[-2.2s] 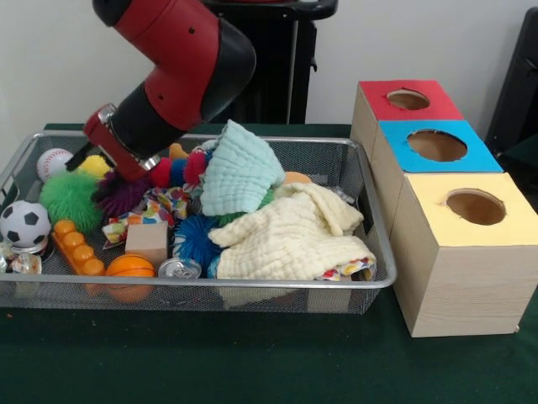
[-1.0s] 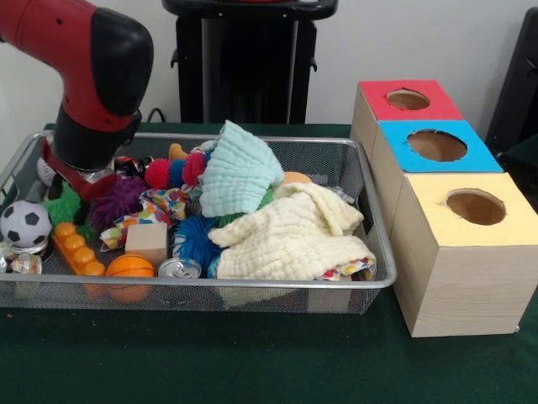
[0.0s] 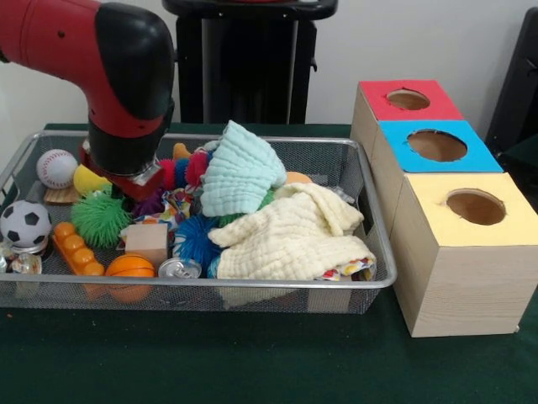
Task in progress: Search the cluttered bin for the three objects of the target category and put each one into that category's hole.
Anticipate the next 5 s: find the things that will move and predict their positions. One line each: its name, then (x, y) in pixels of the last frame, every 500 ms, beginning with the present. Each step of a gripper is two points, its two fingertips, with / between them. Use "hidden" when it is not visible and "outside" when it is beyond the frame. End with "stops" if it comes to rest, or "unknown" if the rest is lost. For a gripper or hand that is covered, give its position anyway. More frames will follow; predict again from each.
green spiky toy with eyes: (101, 218) (107, 223) (121, 231) (112, 230) (77, 242) (59, 252) (50, 263) (84, 254) (96, 244) stops
purple spiky ball: (143, 198) (139, 198) (130, 197) (129, 199) (123, 212) (129, 205) stops
wooden cube: (147, 244) (153, 244) (167, 243) (156, 243) stops
orange toy brick: (80, 257) (79, 259) (77, 264) (77, 264) (49, 274) (41, 274) (38, 274) (61, 242) (68, 232) stops
crushed gold can: (20, 268) (20, 268) (20, 268) (20, 268) (15, 269) (7, 269) (3, 266) (12, 267) stops
gripper: (116, 211)/(116, 211) (105, 223)/(105, 223) (134, 234)/(134, 234) (121, 228)/(121, 228) (82, 234)/(82, 234) (49, 263)/(49, 263) (43, 287)/(18, 274) (78, 284)/(51, 271) (98, 265)/(71, 254) (116, 250)/(86, 240) (121, 228)/(91, 217)

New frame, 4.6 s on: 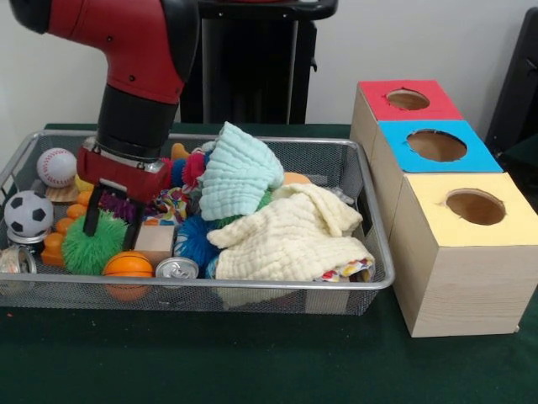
green spiky toy with eyes: (96, 243) (97, 243) (97, 243) (97, 243) (97, 243) (97, 243) (96, 243) (82, 240) (52, 236) (42, 225) (29, 215)
blue spiky toy with eyes: (198, 242) (198, 242) (198, 242) (199, 242) (203, 242) (204, 244) (200, 244) (179, 244) (145, 247) (122, 249) (91, 251)
purple spiky ball: (127, 201) (127, 201) (127, 201) (128, 201) (129, 201) (129, 201) (128, 201) (123, 200) (114, 199) (107, 199) (105, 195)
small soccer ball: (29, 214) (29, 214) (29, 214) (29, 214) (29, 214) (29, 214) (29, 214) (36, 204) (56, 179) (57, 174) (54, 168)
small orange basketball: (128, 276) (128, 276) (128, 276) (128, 276) (128, 276) (128, 276) (126, 277) (109, 278) (77, 277) (46, 274) (19, 267)
wooden cube: (153, 245) (153, 245) (153, 245) (153, 245) (153, 245) (153, 245) (150, 245) (128, 244) (90, 242) (70, 240) (45, 233)
orange toy brick: (70, 229) (70, 229) (70, 229) (70, 229) (70, 229) (70, 229) (70, 229) (67, 225) (59, 216) (58, 209) (55, 205)
silver-topped soda can: (177, 277) (177, 277) (177, 277) (177, 277) (177, 277) (177, 277) (175, 277) (157, 276) (124, 275) (95, 274) (61, 274)
crushed gold can: (14, 268) (14, 268) (14, 268) (14, 268) (14, 268) (14, 268) (14, 268) (14, 268) (14, 269) (8, 264) (2, 240)
polka-dot wrapper: (163, 210) (163, 210) (163, 210) (164, 211) (168, 214) (169, 215) (166, 214) (156, 215) (139, 217) (131, 218) (134, 221)
light blue cloth: (238, 173) (238, 173) (238, 173) (245, 175) (258, 180) (264, 185) (263, 187) (253, 190) (237, 193) (230, 194) (220, 194)
gripper: (119, 247)/(89, 236) (122, 221)/(92, 209) (148, 189)/(122, 178) (193, 209)/(168, 202) (229, 230)/(204, 226) (229, 250)/(201, 245) (221, 250)/(192, 241) (192, 244)/(165, 231) (139, 260)/(114, 242) (119, 267)/(95, 246) (83, 268)/(57, 252)

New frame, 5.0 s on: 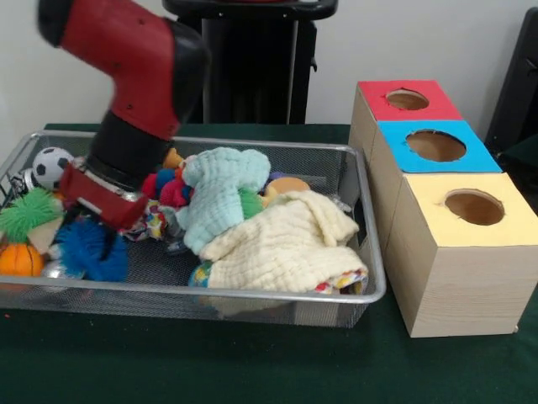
green spiky toy with eyes: (29, 215) (21, 206) (35, 194) (38, 196) (41, 201) stops
blue spiky toy with eyes: (91, 251) (69, 252) (77, 256) (81, 257) (99, 261) (103, 260) (103, 260) (106, 257) (111, 253) stops
purple spiky ball: (105, 195) (116, 199) (118, 198) (116, 200) (109, 208) (112, 208) (112, 209) (115, 206) (120, 203) stops
small soccer ball: (54, 168) (63, 164) (69, 164) stops
small orange basketball: (19, 267) (2, 260) (2, 258) (2, 258) (4, 269) stops
wooden cube: (45, 233) (35, 225) (47, 230) (52, 230) (61, 234) stops
orange toy brick: (55, 205) hidden hidden hidden (81, 199) stops
silver-topped soda can: (61, 274) (31, 273) (34, 273) (34, 273) (39, 275) (42, 275) stops
crushed gold can: (2, 240) (12, 195) (16, 207) (17, 208) (16, 219) stops
polka-dot wrapper: (134, 221) (128, 229) (134, 231) (140, 231) (146, 233) (150, 234) (153, 234) (152, 232) (154, 225) stops
light blue cloth: (220, 194) (217, 199) (218, 199) (218, 199) (219, 199) (226, 197) (226, 197) (226, 196) (230, 194) (232, 193) (238, 189)
gripper: (83, 268)/(57, 252) (63, 269)/(40, 257) (90, 279)/(67, 267) (95, 278)/(72, 267) (139, 269)/(113, 258) (174, 253)/(146, 243) (173, 253)/(146, 243) (175, 252)/(152, 241) (187, 243)/(167, 231) (189, 244)/(169, 231) (188, 246)/(164, 234)

